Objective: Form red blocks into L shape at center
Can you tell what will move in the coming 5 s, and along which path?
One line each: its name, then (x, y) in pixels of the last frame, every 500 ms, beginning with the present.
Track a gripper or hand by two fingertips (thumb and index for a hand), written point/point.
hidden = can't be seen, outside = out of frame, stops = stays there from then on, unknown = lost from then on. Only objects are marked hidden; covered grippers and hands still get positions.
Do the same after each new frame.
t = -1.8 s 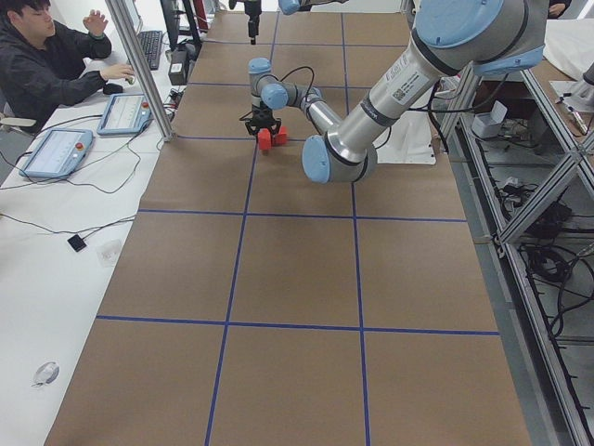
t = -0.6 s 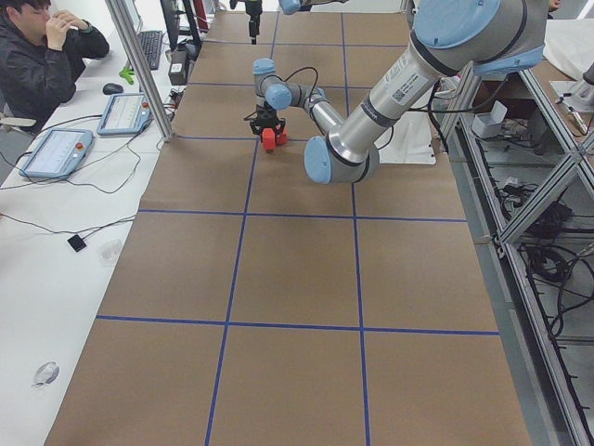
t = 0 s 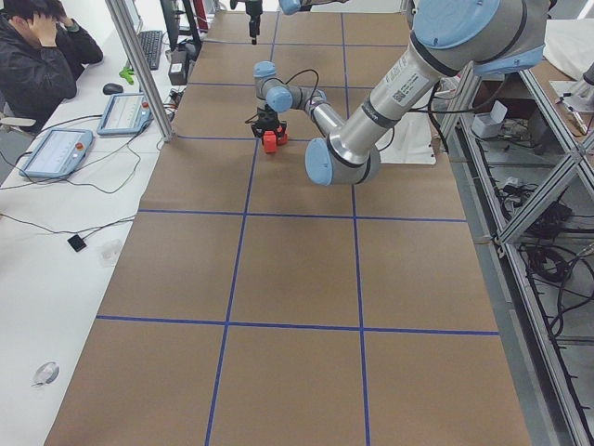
hand on the right: (56, 19)/(48, 11) (58, 20)/(51, 12) (60, 21)/(54, 13) (62, 22)/(57, 14) stops
robot's left gripper: (277, 145)/(264, 145) (277, 142)/(264, 142) (278, 142)/(263, 142) (280, 140)/(260, 140) (277, 142)/(256, 141) (276, 149)/(254, 146) (280, 157)/(261, 147) (278, 160)/(261, 147) (270, 153)/(259, 136) (266, 152)/(255, 136) (268, 157)/(263, 150)

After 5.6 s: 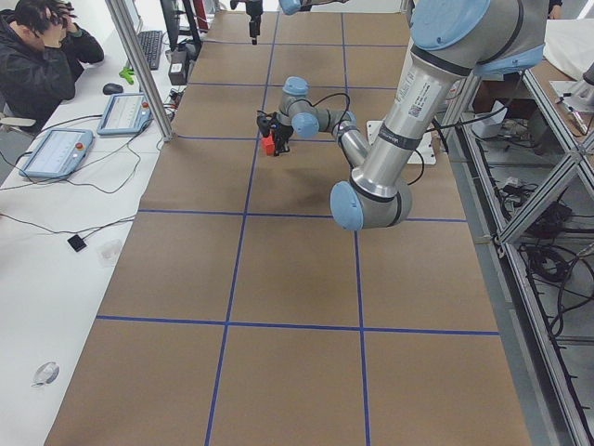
hand on the left: (43, 33)/(47, 13) (42, 33)/(47, 13) (42, 33)/(47, 13) (42, 33)/(47, 13) (42, 32)/(48, 14) (42, 30)/(49, 17) (42, 28)/(50, 19) (38, 30)/(46, 21) (35, 30)/(42, 21) (33, 30)/(39, 21) (28, 30)/(33, 20)
robot's left gripper: (276, 156)/(276, 156) (278, 156)/(278, 156) (276, 154)/(276, 154) (274, 153)/(274, 153) (272, 151)/(272, 151) (268, 150)/(268, 150) (267, 149)/(267, 149) (266, 147)/(266, 147) (265, 146)/(265, 146) (257, 145)/(257, 145) (261, 140)/(261, 140)

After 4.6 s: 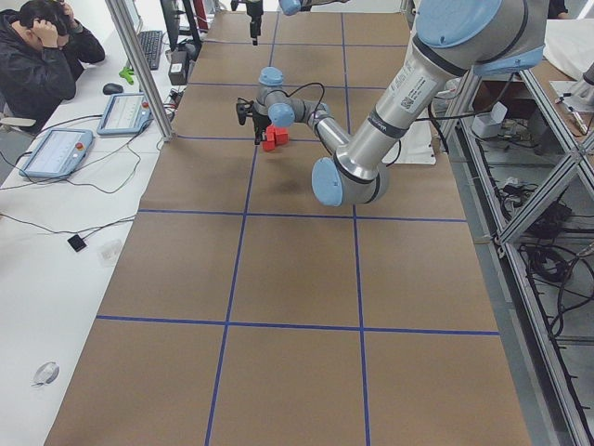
hand on the left: (32, 30)/(38, 20) (27, 30)/(31, 21) (23, 30)/(23, 22) (20, 30)/(16, 22) (20, 29)/(19, 19) (18, 28)/(18, 16) (17, 27)/(15, 14) (15, 25)/(11, 12) (18, 26)/(18, 14) (22, 27)/(25, 16) (25, 30)/(32, 18)
hand on the right: (65, 15)/(61, 5) (63, 12)/(58, 2) (63, 9)/(58, 1) (63, 8)/(58, 1) (60, 9)/(55, 1) (58, 9)/(53, 1) stops
robot's left gripper: (257, 144)/(257, 144) (263, 140)/(263, 140) (276, 140)/(276, 140) (288, 140)/(288, 140) (289, 134)/(289, 134) (288, 134)/(288, 134) (285, 137)/(285, 137) (285, 138)/(285, 138) (285, 137)/(285, 137) stops

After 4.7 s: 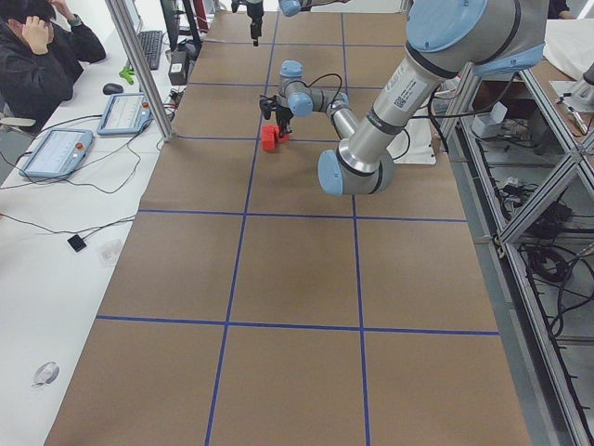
hand on the left: (23, 28)/(29, 17) (27, 31)/(35, 19) (29, 32)/(39, 18) (27, 26)/(35, 12) (25, 21)/(32, 6) (30, 22)/(37, 8) (34, 24)/(41, 11) (36, 25)/(42, 13) (32, 26)/(35, 13) (28, 26)/(28, 12) (27, 24)/(30, 12)
hand on the right: (53, 7)/(46, 0) (56, 12)/(51, 5) (58, 18)/(55, 9) (57, 23)/(54, 13) (57, 28)/(54, 15) (60, 24)/(55, 12) (62, 21)/(56, 9) (63, 22)/(56, 9) (62, 31)/(55, 17) (60, 41)/(53, 24) (60, 35)/(56, 20)
robot's left gripper: (281, 138)/(281, 138) (280, 137)/(280, 137) (279, 136)/(279, 136) (279, 137)/(279, 137) (287, 139)/(286, 139) (287, 157)/(287, 156) (248, 188)/(254, 174) (211, 241)/(225, 220) (211, 318)/(222, 285) (222, 329)/(231, 296) (235, 319)/(241, 286)
robot's right gripper: (257, 47)/(260, 38) (257, 47)/(260, 38) (257, 47)/(260, 38) (257, 47)/(260, 38) (257, 47)/(260, 38) (257, 45)/(260, 36) (260, 32)/(260, 23) (267, 18)/(267, 9) (278, 14)/(278, 6) (283, 16)/(283, 8) (284, 12)/(285, 5)

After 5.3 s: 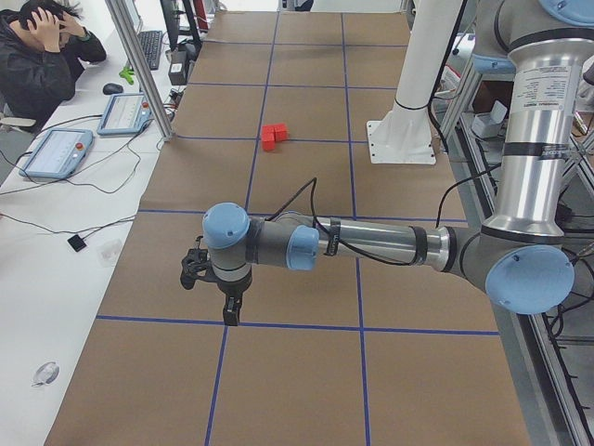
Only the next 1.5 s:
hand on the left: (28, 22)/(32, 11) (53, 31)/(62, 24) (50, 30)/(62, 21) (46, 29)/(60, 19)
hand on the right: (60, 29)/(58, 16) (57, 17)/(61, 7) stops

